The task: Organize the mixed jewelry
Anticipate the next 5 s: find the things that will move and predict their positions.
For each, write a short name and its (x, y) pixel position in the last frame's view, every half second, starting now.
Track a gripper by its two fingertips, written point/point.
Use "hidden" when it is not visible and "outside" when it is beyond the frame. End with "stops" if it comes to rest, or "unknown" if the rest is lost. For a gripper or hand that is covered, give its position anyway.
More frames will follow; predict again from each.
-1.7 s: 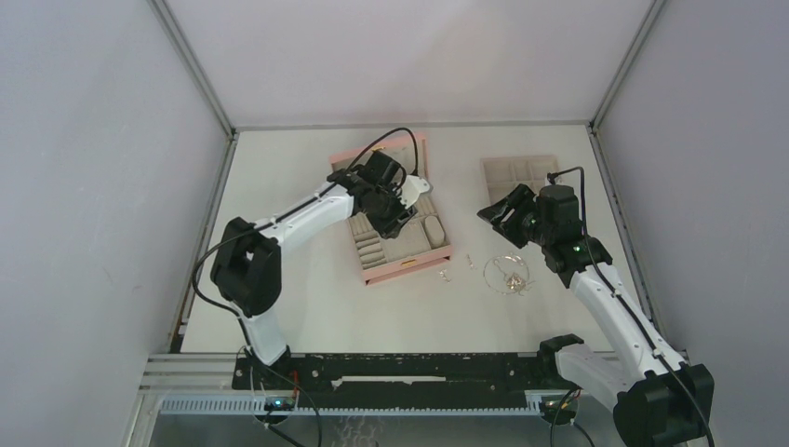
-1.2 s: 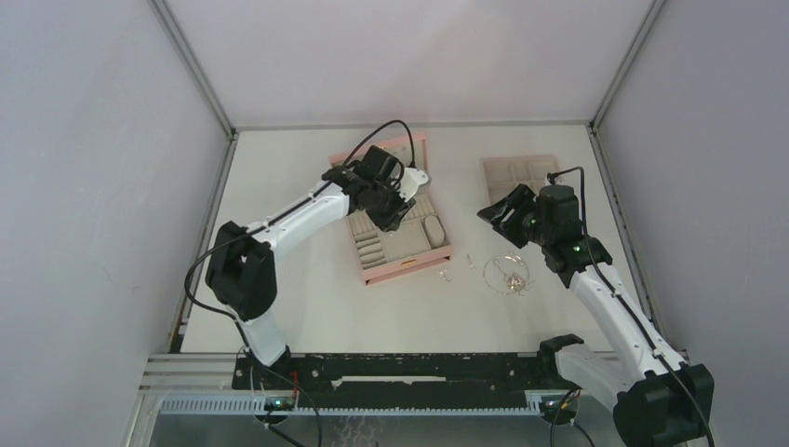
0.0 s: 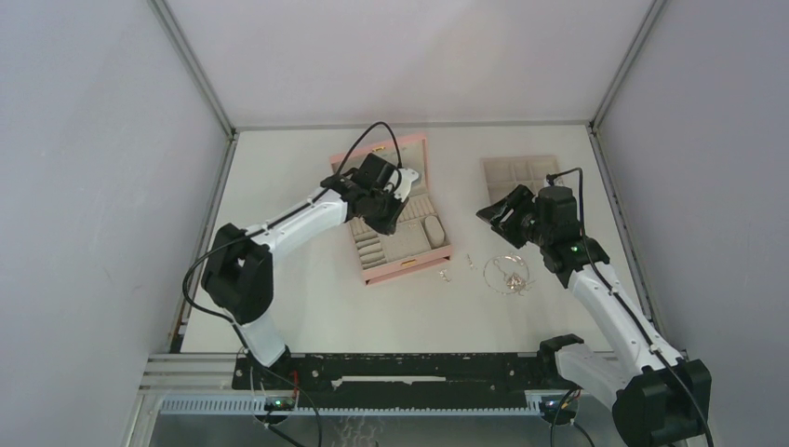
robot's left gripper: (394, 231)/(394, 231) (394, 233)/(394, 233) (393, 234)/(393, 234) (393, 234)/(393, 234) (392, 231)/(392, 231) (394, 226)/(394, 226) (393, 227)/(393, 227) (392, 229)/(392, 229) (391, 230)/(391, 230) (391, 230)/(391, 230) (392, 212)/(393, 212)

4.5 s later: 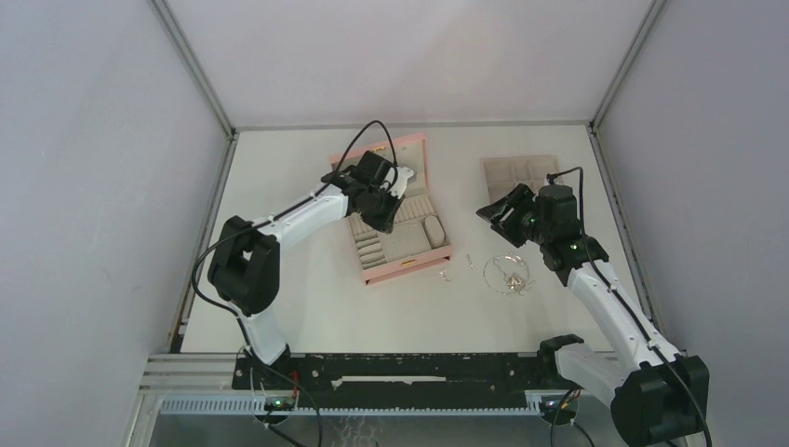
small metallic earring: hidden hidden hidden hidden hidden hidden hidden (406, 235) (408, 230) (408, 215) (410, 206)
robot's left gripper: (391, 230)/(391, 230) (392, 211)/(392, 211) (387, 221)/(390, 223) (388, 227)/(393, 230) (390, 227)/(393, 229) (392, 230)/(393, 231) (399, 228)/(399, 228) (407, 230)/(407, 230) (409, 226)/(409, 226) (407, 210)/(407, 210) (409, 203)/(409, 203)
robot's right gripper: (480, 211)/(493, 224) (480, 211)/(493, 224) (480, 211)/(493, 224) (480, 211)/(493, 224) (480, 211)/(493, 224) (480, 211)/(493, 224) (480, 211)/(493, 224) (481, 211)/(493, 224) (477, 211)/(488, 222) (426, 230)/(434, 228) (410, 213)/(422, 211)

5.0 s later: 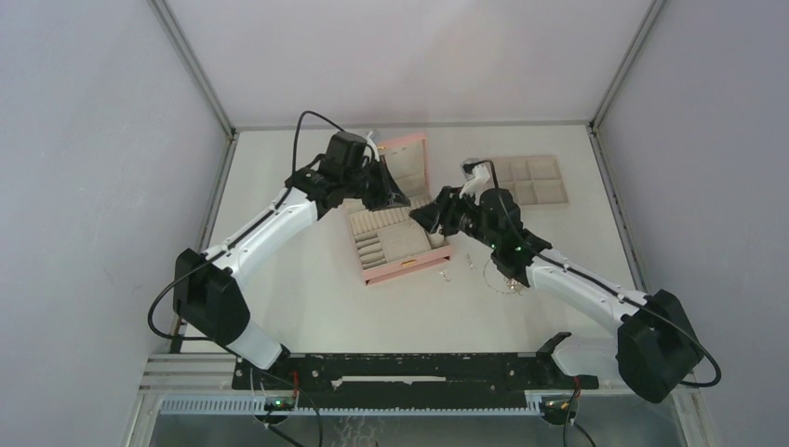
small metallic earring: (411, 206) (410, 206) (409, 206) (409, 206) (409, 207) (409, 209) (413, 238) (414, 238) (414, 238) (414, 238) hidden
robot's left gripper: (409, 203)/(409, 203) (410, 203)/(410, 203) (409, 203)/(409, 203) (409, 202)/(409, 202) (409, 202)/(409, 202) (408, 202)/(413, 200) (403, 202)/(411, 199) (395, 214)/(402, 214) (410, 229)/(415, 230) (416, 237)/(422, 238) (415, 241)/(419, 242)
robot's right gripper: (411, 213)/(422, 212) (406, 208)/(415, 207) (406, 208)/(410, 207) (409, 206)/(409, 206) (409, 206)/(409, 206) (409, 207)/(409, 207) (409, 209)/(409, 209) (461, 201)/(466, 202) (484, 205)/(490, 206) stops

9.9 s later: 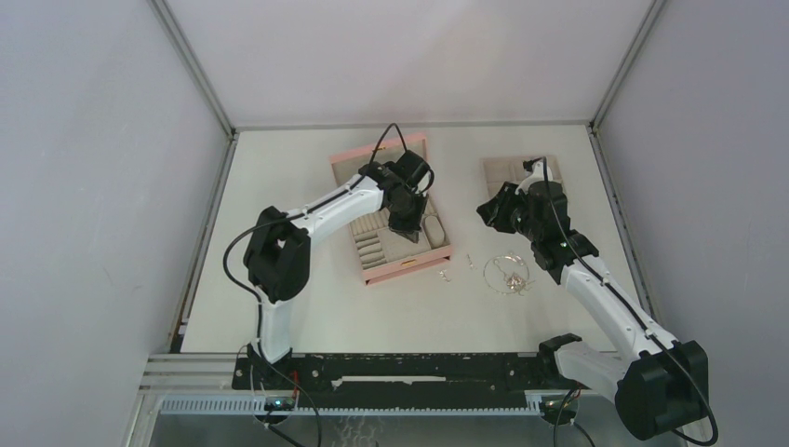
robot's left gripper: (417, 241)/(417, 241) (416, 226)/(416, 226) (419, 216)/(419, 216) (420, 210)/(420, 210) (422, 212)/(422, 212) (423, 212)/(423, 212) (422, 211)/(422, 211) (421, 211)/(421, 211) (419, 209)/(421, 213) (415, 205)/(420, 216) (405, 200)/(411, 214)
robot's right gripper: (479, 209)/(486, 210) (457, 209)/(462, 211) (427, 216)/(429, 222) (425, 211)/(427, 220) (426, 206)/(427, 212) (424, 208)/(424, 211) (421, 210)/(421, 211) (420, 210)/(420, 210) (420, 212)/(420, 212) stops

